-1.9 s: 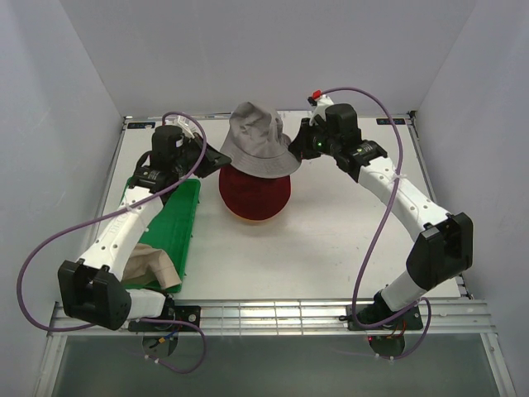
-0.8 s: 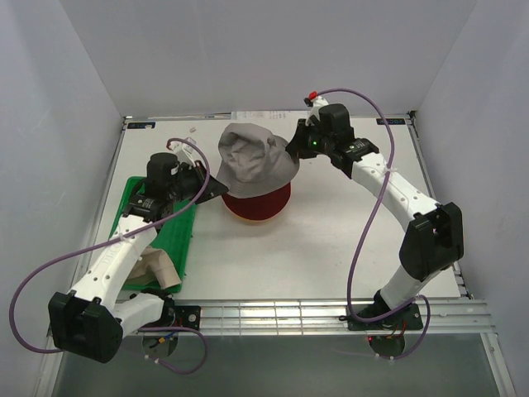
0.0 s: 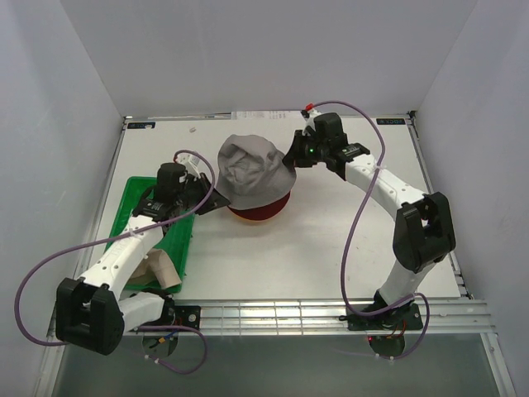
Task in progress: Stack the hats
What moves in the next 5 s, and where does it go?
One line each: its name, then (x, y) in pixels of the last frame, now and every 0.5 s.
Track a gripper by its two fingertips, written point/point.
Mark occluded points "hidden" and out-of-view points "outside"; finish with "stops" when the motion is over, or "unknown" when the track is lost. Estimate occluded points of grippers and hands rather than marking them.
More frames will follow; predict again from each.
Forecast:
robot's left gripper: (227, 202)/(227, 202) (228, 206)/(228, 206) (226, 206)/(226, 206) (224, 207)/(224, 207) (223, 208)/(223, 208) (224, 209)/(224, 209) (224, 209)/(224, 209) (222, 209)/(222, 209) (212, 211)/(221, 207) (210, 181)/(224, 174) (213, 167)/(224, 159)
robot's right gripper: (284, 161)/(284, 161) (285, 165)/(285, 165) (287, 168)/(287, 168) (289, 172)/(290, 172) (289, 174)/(289, 174) (290, 175)/(290, 175) (289, 176)/(289, 176) (289, 173)/(289, 173) (293, 168)/(293, 168) (293, 163)/(294, 163) (290, 153)/(301, 157)

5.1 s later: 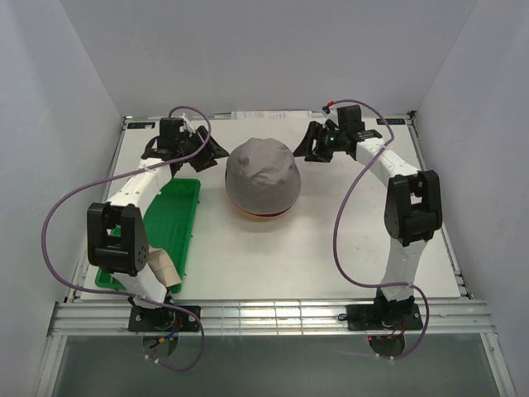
robot's left gripper: (216, 162)/(227, 154) (224, 158)/(232, 150) (231, 160)/(236, 154) (234, 161)/(234, 161) (233, 165)/(233, 165) (232, 168)/(232, 168) (231, 169)/(231, 169) (232, 172)/(232, 172) (220, 171)/(230, 165) (184, 157)/(198, 147) (139, 222)/(155, 201)
robot's right gripper: (294, 155)/(305, 159) (299, 173)/(310, 178) (297, 170)/(306, 175) (297, 171)/(305, 176) (296, 177)/(304, 183) (296, 177)/(299, 180) (300, 180)/(300, 180) (300, 180)/(300, 180) (299, 167)/(306, 172) (303, 166)/(315, 173) (305, 166)/(318, 174)

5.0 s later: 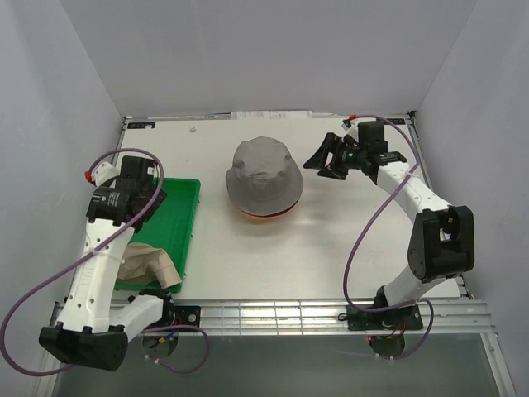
beige bucket hat: (147, 265) (147, 265) (147, 265) (150, 252) (154, 236) (157, 219) (175, 187) (196, 152) (216, 117) (221, 111) (220, 125)
robot's left gripper: (140, 219)/(155, 199) (142, 238)/(160, 216) (150, 254)/(169, 234) (155, 259)/(175, 239) (164, 257)/(168, 252) (161, 218)/(161, 218) (170, 139)/(170, 139) (209, 102)/(209, 102) (218, 97)/(218, 97) (218, 104)/(218, 104) (211, 117)/(211, 117)
robot's right gripper: (305, 166)/(318, 173) (305, 178)/(318, 186) (306, 180)/(318, 187) (306, 182)/(319, 190) (306, 185)/(318, 193) (306, 179)/(317, 187) (304, 153)/(316, 160) (290, 119)/(300, 129) (249, 109)/(256, 125) (245, 111)/(245, 111) (243, 130)/(243, 130)

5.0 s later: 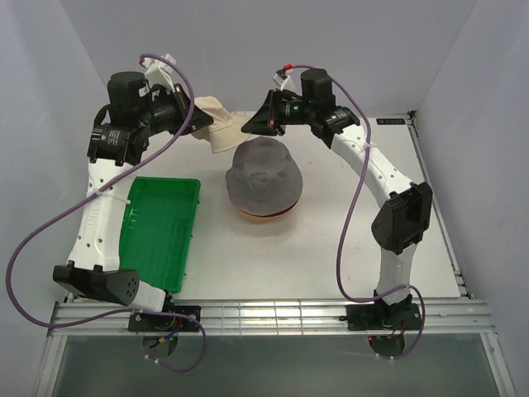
beige bucket hat: (220, 125) (224, 126) (230, 129) (223, 126) (225, 129) (229, 131) (231, 131) (231, 125) (240, 132) (255, 142) (265, 147)
robot's left gripper: (211, 117)/(211, 117) (208, 124)/(208, 124) (204, 119)/(209, 119) (179, 131)/(201, 120) (180, 140)/(190, 118) (192, 130)/(192, 110) (198, 121)/(198, 121) (195, 100)/(195, 100) (205, 114)/(205, 114) (232, 128)/(232, 128) (238, 133)/(238, 133)
robot's right gripper: (243, 130)/(243, 130) (246, 131)/(246, 131) (252, 128)/(252, 128) (247, 114)/(247, 114) (251, 119)/(251, 119) (255, 122)/(255, 122) (256, 124)/(256, 124) (254, 124)/(254, 124) (268, 140)/(268, 140) (280, 155)/(280, 155) (294, 159)/(294, 159)

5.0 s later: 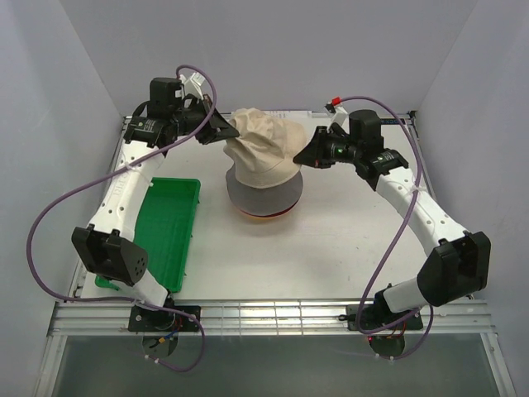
beige bucket hat: (265, 147) (268, 151) (265, 157) (264, 160) (264, 161) stops
robot's left gripper: (238, 133)/(238, 133) (241, 136)/(241, 136) (239, 135)/(239, 135) (240, 141)/(240, 141) (243, 142)/(243, 142) (244, 141)/(244, 141) (243, 140)/(244, 139) (213, 135)/(224, 127) (216, 166)/(222, 155) (222, 169)/(227, 156) (225, 167)/(229, 154)
robot's right gripper: (294, 159)/(294, 159) (292, 166)/(294, 167) (290, 171)/(292, 172) (295, 172)/(297, 173) (294, 170)/(297, 173) (297, 172)/(297, 172) (298, 176)/(298, 176) stops

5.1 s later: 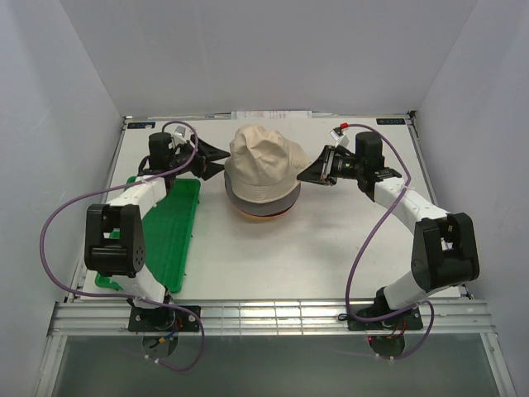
beige bucket hat: (265, 165) (266, 162) (267, 163) (267, 165) (265, 168) (265, 173) stops
robot's left gripper: (226, 166)/(229, 154) (228, 160)/(228, 160) (228, 159)/(228, 159) (226, 156)/(226, 156) (225, 163)/(225, 163) (227, 172)/(227, 172) (226, 174)/(226, 174) (224, 173)/(225, 171) (219, 172)/(225, 164) (219, 190)/(224, 183) (235, 208)/(241, 201)
robot's right gripper: (298, 177)/(298, 177) (299, 171)/(299, 171) (300, 173)/(300, 173) (302, 176)/(302, 176) (299, 179)/(299, 179) (297, 187)/(297, 187) (296, 188)/(296, 188) (296, 191)/(299, 192) (299, 181)/(305, 184) (295, 147)/(304, 152) (284, 146)/(292, 151)

